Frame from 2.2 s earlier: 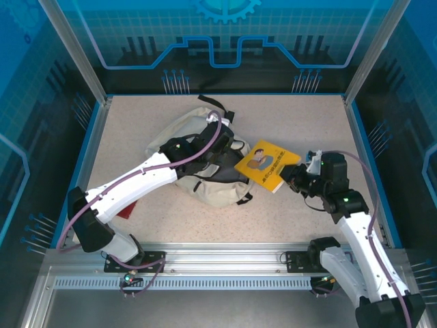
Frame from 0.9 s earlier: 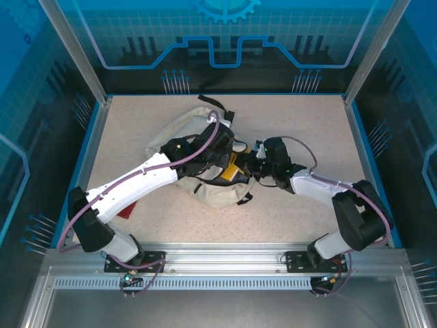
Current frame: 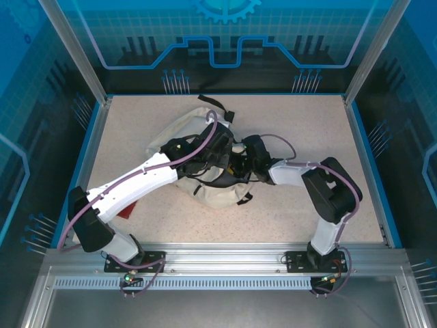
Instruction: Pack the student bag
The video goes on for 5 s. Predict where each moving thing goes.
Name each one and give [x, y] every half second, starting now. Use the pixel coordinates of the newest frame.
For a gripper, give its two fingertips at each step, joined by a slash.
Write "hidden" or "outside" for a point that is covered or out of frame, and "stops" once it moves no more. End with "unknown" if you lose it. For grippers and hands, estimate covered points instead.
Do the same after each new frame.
beige backpack: [201, 158] [203, 160] [204, 160] [204, 160] [211, 154] [214, 151] stops
robot's left gripper: [222, 152]/[223, 152] [220, 159]/[230, 160] [182, 178]/[197, 171] [183, 187]/[192, 178] [205, 181]/[212, 175] [196, 173]/[204, 164] [173, 183]/[184, 172] [170, 184]/[181, 172] [172, 184]/[183, 172] [196, 188]/[205, 176] [209, 189]/[213, 181]
robot's right gripper: [217, 156]/[225, 166] [249, 170]/[259, 181] [249, 168]/[265, 174] [224, 185]/[240, 187] [233, 182]/[249, 184] [223, 184]/[237, 184] [216, 190]/[227, 190] [222, 194]/[228, 194] [228, 191]/[228, 191] [223, 189]/[223, 189] [224, 190]/[224, 190]

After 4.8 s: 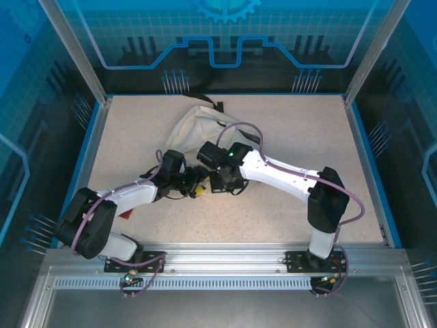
beige backpack: [213, 151] [213, 150] [214, 149] [214, 149] [213, 150] [211, 151] [209, 152] [197, 151] stops
robot's left gripper: [205, 188]/[211, 178] [210, 186]/[210, 185] [213, 180]/[213, 179] [212, 181]/[212, 181] [206, 183]/[206, 183] [203, 181]/[203, 180] [194, 180]/[195, 180] [172, 165]/[172, 165] [171, 184]/[178, 171] [181, 184]/[184, 176] [182, 182]/[182, 181]
robot's right gripper: [224, 189]/[224, 189] [230, 186]/[230, 186] [241, 179]/[241, 179] [221, 181]/[221, 181] [218, 178]/[218, 178] [238, 177]/[238, 177] [245, 175]/[245, 175] [203, 181]/[203, 181] [193, 183]/[193, 183] [200, 188]/[200, 188] [216, 182]/[216, 182]

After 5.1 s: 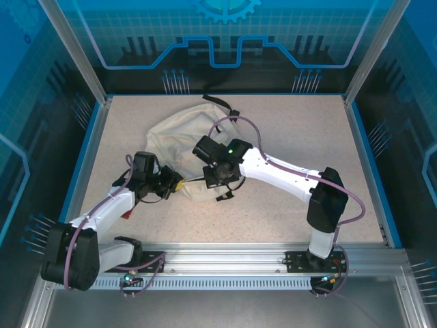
beige backpack: [195, 152] [195, 152] [190, 151] [188, 152] [189, 152] [189, 152] [189, 152] [186, 152] [183, 152] stops
robot's left gripper: [182, 182]/[182, 181] [180, 180]/[180, 179] [164, 174]/[168, 168] [167, 190]/[174, 177] [178, 194]/[182, 186] [182, 189]/[183, 187] [181, 190]/[181, 190] [176, 193]/[177, 193] [162, 180]/[162, 179] [142, 176]/[148, 169] [152, 191]/[159, 176]
robot's right gripper: [218, 181]/[218, 181] [218, 181]/[218, 181] [195, 184]/[195, 184] [199, 192]/[199, 192] [199, 195]/[199, 195] [197, 193]/[197, 193] [208, 187]/[208, 187] [228, 181]/[228, 181] [216, 185]/[216, 185] [184, 191]/[184, 191] [186, 189]/[186, 189]

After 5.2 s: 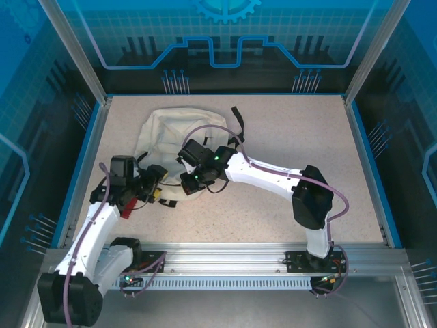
beige backpack: [181, 152] [181, 152] [181, 152] [181, 152] [181, 153] [182, 154] [187, 156] stops
robot's left gripper: [160, 189]/[167, 174] [165, 186]/[167, 181] [164, 189]/[165, 188] [163, 189]/[163, 188] [163, 189]/[163, 188] [162, 188]/[163, 187] [167, 181]/[168, 180] [155, 187]/[165, 174] [179, 197]/[187, 184] [182, 192]/[182, 191] [180, 196]/[181, 195]
robot's right gripper: [187, 189]/[187, 189] [193, 188]/[193, 188] [207, 172]/[207, 172] [217, 165]/[217, 165] [218, 167]/[218, 167] [224, 170]/[224, 170] [231, 189]/[231, 189] [217, 189]/[217, 189] [214, 189]/[214, 189] [223, 178]/[223, 178] [228, 171]/[228, 171]

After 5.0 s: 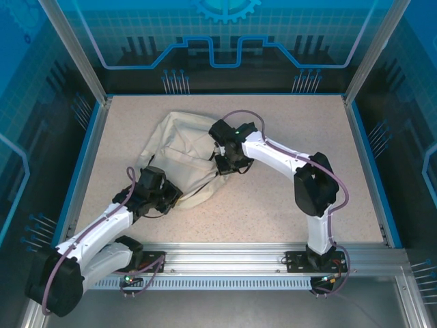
beige backpack: [187, 159] [199, 161] [226, 173] [226, 173] [226, 173] [226, 173] [225, 173] [224, 173] [224, 173] [224, 173] [221, 174]
robot's left gripper: [180, 196]/[180, 195] [172, 198]/[184, 186] [177, 178]/[193, 169] [235, 162]/[249, 160] [248, 154]/[259, 154] [250, 153]/[250, 154] [243, 150]/[244, 150] [236, 159]/[237, 159] [218, 162]/[218, 162] [223, 163]/[234, 162] [230, 163]/[242, 160]
robot's right gripper: [228, 171]/[228, 171] [250, 172]/[250, 172] [276, 176]/[284, 177] [272, 156]/[286, 163] [277, 162]/[290, 170] [278, 163]/[290, 172] [272, 166]/[284, 173] [256, 164]/[264, 168] [256, 165]/[262, 168] [255, 166]/[259, 168] [246, 179]/[249, 181]

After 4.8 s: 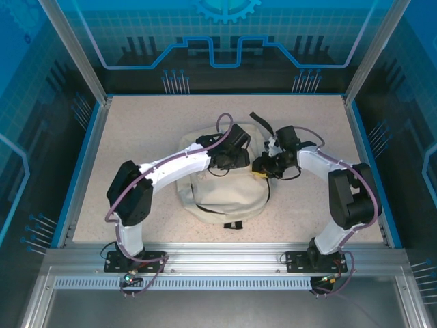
red wallet: [125, 204] [125, 204] [125, 204] [125, 204] [125, 204] [125, 204] [125, 204] [126, 203] [132, 200] [149, 191] [149, 191]
robot's left gripper: [231, 163]/[243, 161] [228, 163]/[239, 160] [230, 168]/[239, 166] [233, 166]/[233, 166] [202, 166]/[202, 166] [183, 164]/[186, 163] [135, 175]/[158, 162] [121, 202]/[139, 184] [140, 196]/[156, 180] [152, 184]/[168, 171] [140, 191]/[162, 180]
robot's right gripper: [251, 171]/[255, 173] [245, 181]/[250, 183] [249, 177]/[254, 180] [250, 180]/[255, 183] [254, 185]/[260, 188] [255, 183]/[264, 187] [249, 170]/[266, 174] [242, 172]/[260, 174] stops

